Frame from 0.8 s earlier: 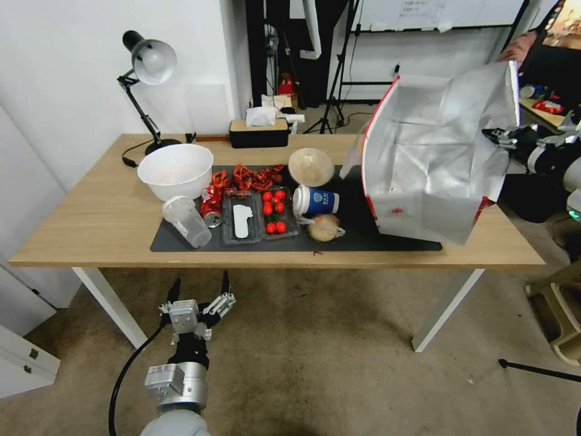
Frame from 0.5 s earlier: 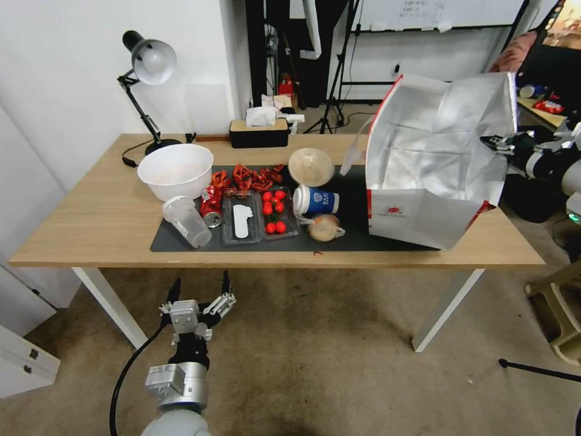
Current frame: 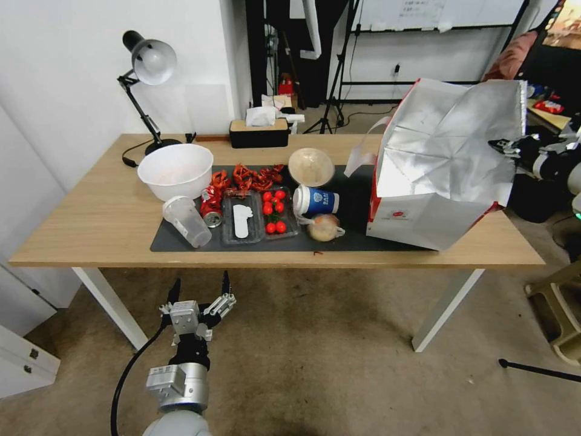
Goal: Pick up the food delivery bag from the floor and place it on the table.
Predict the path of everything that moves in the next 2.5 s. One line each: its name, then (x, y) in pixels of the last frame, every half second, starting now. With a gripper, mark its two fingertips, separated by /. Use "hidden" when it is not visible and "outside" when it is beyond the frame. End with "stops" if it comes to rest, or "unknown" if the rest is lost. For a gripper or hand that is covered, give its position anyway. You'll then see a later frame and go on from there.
white and red food delivery bag: (444, 163) (435, 171) stops
robot's left gripper: (181, 279)/(227, 272) (181, 279)/(226, 272) (182, 280)/(227, 273) (176, 278)/(222, 270) (170, 277)/(217, 270) (180, 278)/(227, 272)
robot's right gripper: (493, 143)/(493, 143) (502, 147)/(492, 135) (513, 156)/(487, 129) (519, 118)/(473, 108) (474, 177)/(422, 183) (465, 256)/(417, 261)

